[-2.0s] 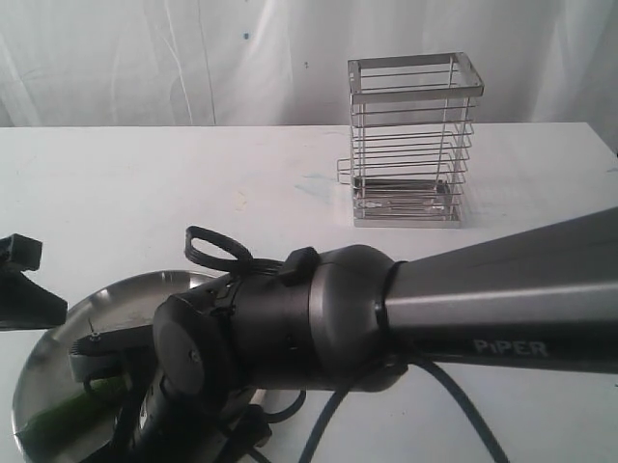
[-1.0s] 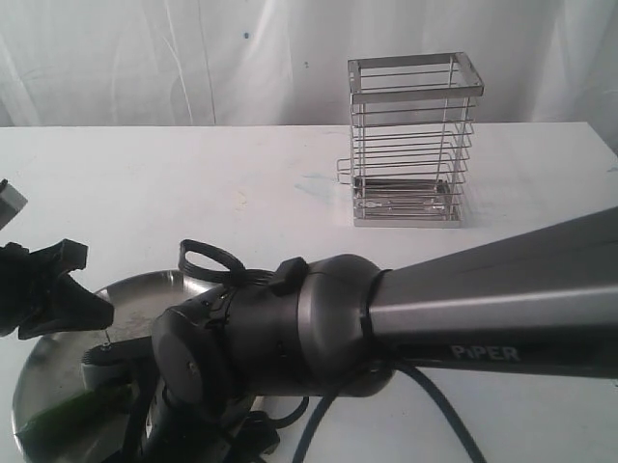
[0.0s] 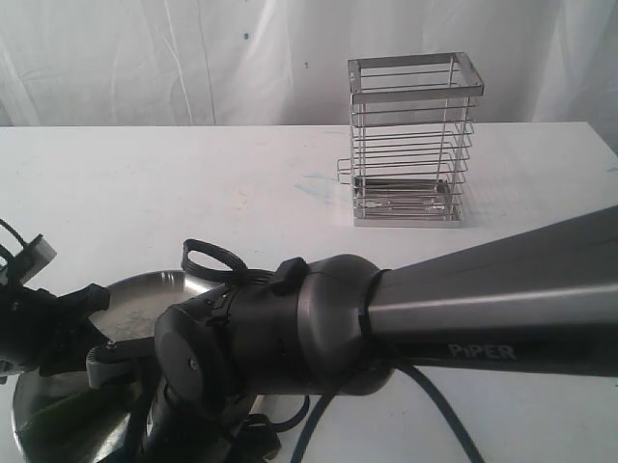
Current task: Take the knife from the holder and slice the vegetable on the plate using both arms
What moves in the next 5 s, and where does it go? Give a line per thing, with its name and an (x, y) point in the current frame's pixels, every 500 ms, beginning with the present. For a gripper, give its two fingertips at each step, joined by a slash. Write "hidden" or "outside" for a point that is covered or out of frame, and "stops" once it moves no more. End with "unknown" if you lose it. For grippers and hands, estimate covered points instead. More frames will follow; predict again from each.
black knife: (140, 427) (142, 431) (143, 431) (148, 426) (150, 434) (154, 440) (165, 420) (176, 400) (214, 338) (209, 324) (205, 316)
green cucumber: (77, 413) (80, 418) (80, 422) (81, 422) (82, 422) (85, 421) (92, 413) (99, 406) stops
round steel plate: (141, 374) (141, 374) (141, 374) (141, 374) (143, 374) (148, 372) (155, 369) (162, 366) stops
robot's left gripper: (125, 368)/(127, 366) (131, 365)/(134, 363) (101, 331)/(104, 329) (83, 408)/(86, 406) (77, 423)/(81, 422) (84, 425)/(88, 424) (92, 412)/(95, 410) (105, 364)/(108, 363) (88, 366)/(119, 386) (82, 364)/(99, 413) (92, 381)/(109, 428)
robot's right gripper: outside outside outside outside outside outside outside outside/(198, 460) (217, 378)/(238, 372) (213, 370)/(233, 363) (203, 365)/(223, 359)

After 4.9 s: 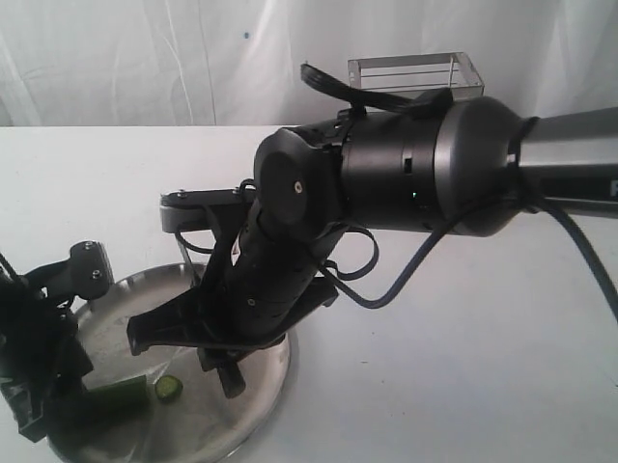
black knife: (206, 316) (203, 315) (204, 322) (211, 343) (212, 362) (205, 378) (202, 385) (202, 392) (203, 395) stops
green cucumber: (98, 402) hidden hidden hidden (132, 354) (132, 354) (132, 354) (133, 356) (134, 356) (131, 359) (127, 362)
robot's left gripper: (88, 376)/(106, 422) (112, 377)/(123, 401) (133, 343)/(152, 362) (101, 291)/(145, 322) (81, 275)/(134, 294) (89, 267)/(145, 278) (107, 284)/(161, 297) (107, 278)/(161, 290) (111, 278)/(161, 287) (153, 289)/(157, 289) (170, 323)/(173, 323)
robot's right gripper: (204, 366)/(224, 360) (202, 364)/(223, 358) (195, 363)/(216, 357) (220, 387)/(241, 380) (212, 444)/(233, 435) (206, 451)/(226, 442) (206, 452)/(226, 444) (205, 451)/(226, 442) (210, 461)/(230, 453) (206, 457)/(226, 448) (209, 461)/(228, 453)

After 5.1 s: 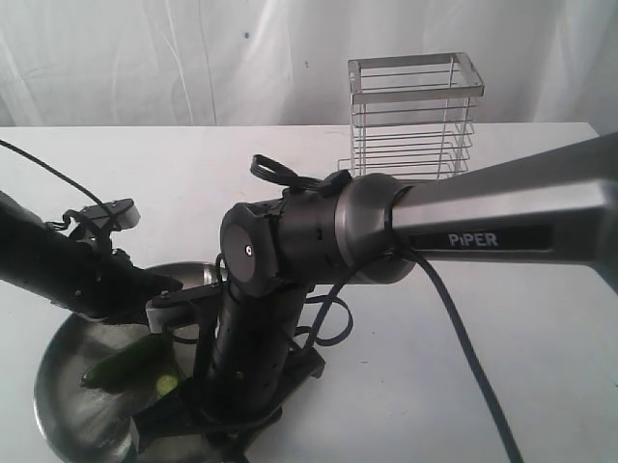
black knife: (199, 395) (199, 395) (200, 399) (204, 399) (209, 398) (218, 387) (244, 341) (221, 345) (200, 359) (189, 367) (189, 367)
green cucumber: (127, 363) (127, 363) (127, 363) (126, 360) (126, 355) (123, 350) (112, 342) stops
cucumber slice: hidden hidden hidden hidden hidden hidden (175, 338) (167, 340) (148, 348) (138, 352) (138, 352)
robot's left gripper: (171, 324)/(174, 324) (154, 246)/(157, 246) (110, 331)/(132, 330) (113, 353)/(136, 355) (114, 352)/(137, 353) (119, 335)/(148, 336) (118, 297)/(155, 298) (116, 287)/(154, 288) (102, 221)/(110, 222) outside outside
robot's right gripper: outside/(228, 454) outside/(229, 456) outside/(233, 460) outside/(233, 460) outside (236, 449)/(255, 438) (259, 396)/(276, 386) (222, 390)/(263, 370) (197, 263)/(213, 258) (311, 247)/(311, 247) (361, 283)/(361, 283)

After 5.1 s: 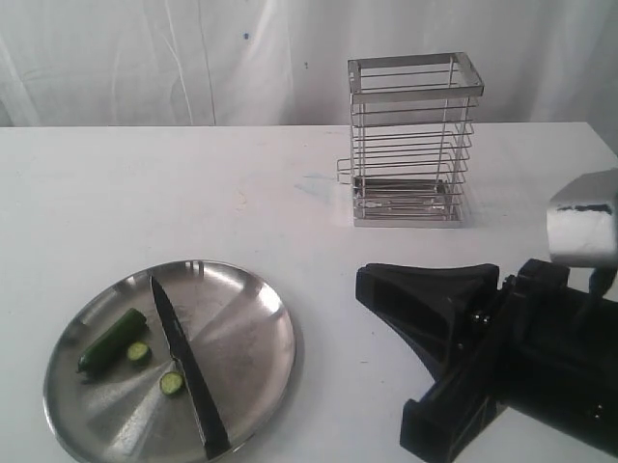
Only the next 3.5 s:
robot's right gripper: (361, 283)/(361, 283) (469, 225)/(469, 225) (594, 365)/(594, 365) (582, 401)/(582, 401) stops

